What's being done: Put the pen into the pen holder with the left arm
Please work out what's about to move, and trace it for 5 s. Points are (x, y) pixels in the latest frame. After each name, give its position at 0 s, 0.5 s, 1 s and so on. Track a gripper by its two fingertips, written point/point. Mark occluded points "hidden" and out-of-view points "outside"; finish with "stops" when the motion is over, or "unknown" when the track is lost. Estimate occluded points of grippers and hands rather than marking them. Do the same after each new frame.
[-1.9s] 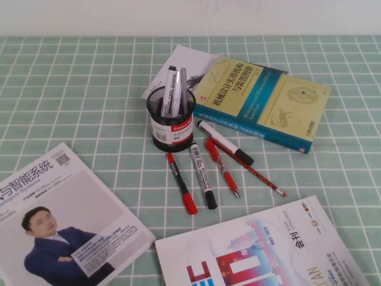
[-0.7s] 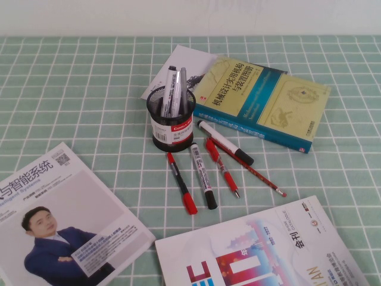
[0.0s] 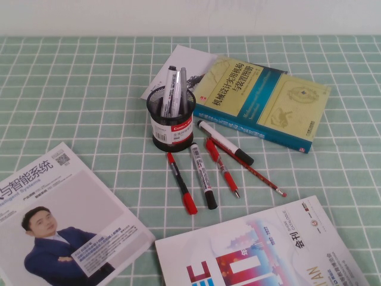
black marker with red caps: (182, 183) (182, 183) (182, 183) (182, 183) (182, 183) (182, 183) (182, 183) (182, 183) (180, 183) (187, 160) (196, 131)
robot's left gripper: outside outside (60, 167)/(60, 167) (176, 178)/(176, 178) (211, 175)/(211, 175) (175, 169)/(189, 174) (178, 171)/(197, 170) (172, 186)/(191, 184) (174, 188)/(186, 187) (176, 188)/(179, 189) (183, 156)/(187, 157)

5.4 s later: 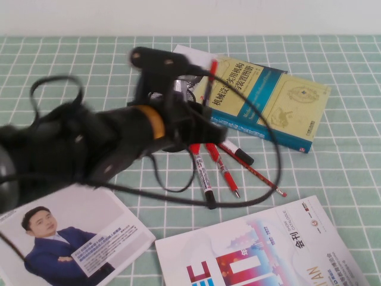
black marker with red caps: (204, 107) (188, 69) (177, 51) (176, 65) (177, 71) (183, 76) (186, 94) (186, 99) stops
robot's left gripper: (201, 113)/(205, 114) (188, 57)/(192, 58) (176, 61)/(179, 62) (175, 74)/(179, 74) (176, 79)/(179, 80) (183, 85)/(186, 86) (179, 83)/(190, 87) (169, 51)/(170, 52) (139, 123)/(139, 123) (115, 123)/(115, 123) outside

